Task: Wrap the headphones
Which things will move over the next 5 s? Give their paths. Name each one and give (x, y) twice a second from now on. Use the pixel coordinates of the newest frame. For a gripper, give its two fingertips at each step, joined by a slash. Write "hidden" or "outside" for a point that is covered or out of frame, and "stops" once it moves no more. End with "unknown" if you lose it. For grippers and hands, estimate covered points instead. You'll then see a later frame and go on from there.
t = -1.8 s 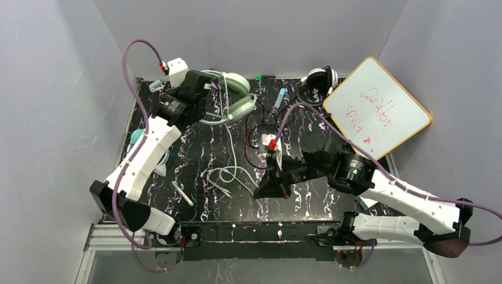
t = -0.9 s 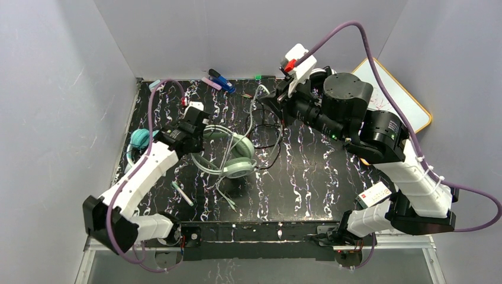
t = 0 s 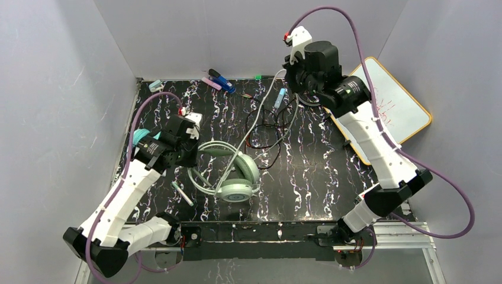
mint green headphones: (226, 170) (244, 142) (241, 117) (225, 110) (218, 123) (213, 143) (220, 159) (233, 163) (243, 164) (247, 157) (249, 139)
robot's left gripper: (194, 160)/(196, 161) (212, 139)/(214, 139) (208, 122)/(209, 120) (193, 126)/(195, 125) (183, 136)/(185, 134) (171, 139)/(173, 138) (183, 145)/(185, 146) (202, 150)/(204, 150) (214, 155)/(215, 155) (217, 150)/(218, 150) (215, 134)/(217, 134)
robot's right gripper: (287, 77)/(287, 77) (285, 115)/(285, 115) (259, 153)/(259, 153) (233, 178)/(233, 176) (219, 160)/(219, 158) (216, 148)/(217, 147) (229, 146)/(229, 146) (243, 141)/(244, 140) (265, 132)/(272, 126) (279, 145)/(293, 139) (269, 168)/(282, 156)

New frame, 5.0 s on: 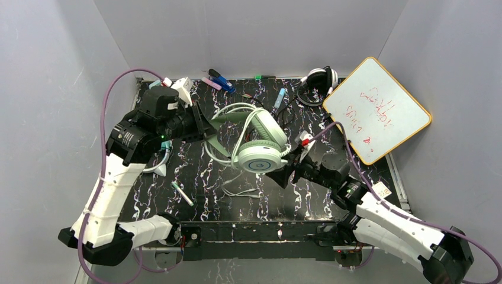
mint green headphones: (249, 137) (256, 122) (259, 108) (261, 96) (261, 92) (261, 90) (261, 90) (254, 92) (236, 104) (221, 132) (215, 151)
robot's left gripper: (216, 132)/(218, 131) (223, 121)/(224, 120) (225, 104)/(227, 103) (227, 99)/(228, 98) (227, 95)/(228, 93) (226, 94)/(227, 93) (225, 93)/(227, 92) (221, 98)/(223, 96) (201, 114)/(202, 112) (173, 138)/(175, 137) (173, 146)/(175, 146)
robot's right gripper: (266, 171)/(277, 158) (256, 172)/(263, 157) (258, 164)/(261, 159) (260, 167)/(264, 160) (266, 173)/(268, 170) (268, 176)/(270, 172) (270, 177)/(271, 176) (269, 182)/(269, 182) (251, 199)/(251, 199) (229, 195)/(229, 195) (241, 165)/(241, 165)

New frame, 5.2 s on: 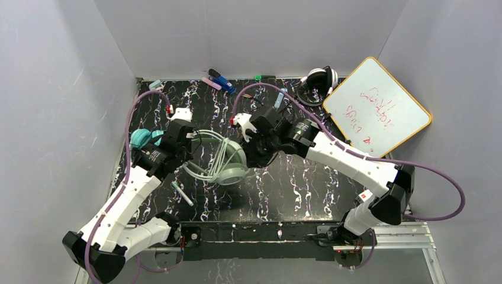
mint green headphones: (217, 157) (223, 169) (238, 176) (251, 167) (243, 164) (233, 161) (218, 166) (211, 166) (207, 161) (202, 158) (207, 151)
robot's left gripper: (181, 149)/(183, 149) (194, 158)/(196, 158) (213, 163)/(214, 164) (226, 156)/(227, 156) (220, 163)/(221, 162) (205, 172)/(206, 170) (189, 184)/(189, 182) (183, 190)/(184, 188) (184, 186)/(185, 185) (178, 185)/(179, 183) (184, 175)/(185, 173)
robot's right gripper: (248, 165)/(248, 164) (256, 151)/(256, 151) (269, 152)/(272, 150) (270, 157)/(271, 157) (256, 163)/(256, 163) (232, 172)/(232, 172) (213, 172)/(213, 172) (213, 179)/(215, 180) (220, 180)/(221, 181) (227, 174)/(232, 177) (239, 163)/(245, 164)

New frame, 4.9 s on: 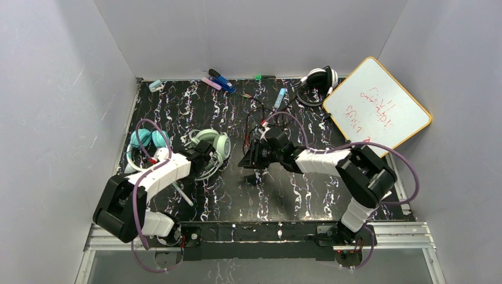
mint green headphones: (207, 153) (210, 137) (210, 135) (210, 135) (206, 128) (195, 104) stops
robot's left gripper: (183, 177)/(184, 175) (183, 157)/(190, 143) (175, 150)/(187, 139) (218, 153)/(218, 153) (221, 141)/(221, 141) (205, 124)/(206, 124) (197, 127)/(218, 119) (190, 148)/(212, 141) (198, 159)/(218, 155) stops
robot's right gripper: (239, 164)/(244, 165) (247, 152)/(253, 152) (256, 151)/(264, 150) (264, 151)/(271, 150) (269, 151)/(277, 150) (272, 153)/(282, 152) (272, 141)/(294, 141) (267, 145)/(286, 148) (272, 145)/(288, 148) (269, 139)/(286, 143) (271, 134)/(283, 137)

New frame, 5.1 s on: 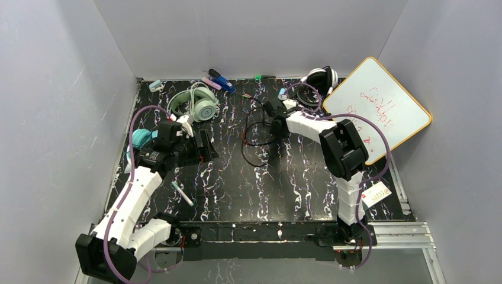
black and white headphones: (318, 86) (318, 86) (318, 86) (318, 86) (318, 86) (317, 86) (304, 89) (301, 89) stops
robot's left gripper: (199, 160)/(218, 156) (200, 153)/(220, 149) (202, 167)/(222, 163) (220, 159)/(242, 161) (244, 143)/(258, 149) (260, 139)/(261, 139) (214, 162)/(214, 162) (208, 153)/(225, 151) (227, 130)/(248, 134) (244, 119)/(259, 129) (255, 125)/(256, 126)
robot's right gripper: (278, 137)/(278, 137) (238, 181)/(238, 181) (225, 196)/(234, 192) (261, 160)/(280, 158) (272, 159)/(291, 158) (274, 161)/(293, 160) (273, 164)/(292, 165) (276, 160)/(296, 163) (280, 158)/(299, 161) stops

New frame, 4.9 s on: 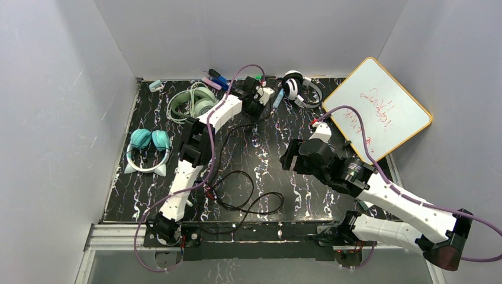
black and white headphones: (301, 89) (291, 87) (269, 104) (257, 127) (254, 137) (254, 137) (254, 137) (254, 138) (254, 140) (253, 143) (251, 147)
light blue marker: (278, 98) (276, 108) (278, 118) hidden hidden hidden hidden hidden hidden hidden hidden
robot's left gripper: (256, 124)/(256, 125) (241, 137)/(241, 137) (242, 146)/(243, 146) (244, 176)/(244, 176) (223, 169)/(243, 177) (205, 161)/(231, 162) (194, 161)/(220, 162) (192, 156)/(218, 159) (213, 140)/(237, 147) (223, 129)/(241, 134) (223, 133)/(225, 134)
robot's right gripper: (281, 158)/(300, 161) (280, 162)/(298, 164) (276, 154)/(296, 160) (261, 128)/(279, 138) (266, 128)/(284, 139) (261, 123)/(277, 135) (271, 135)/(282, 143) (273, 132)/(276, 133) (269, 128)/(272, 128) (266, 129)/(270, 129) (267, 132)/(270, 130)

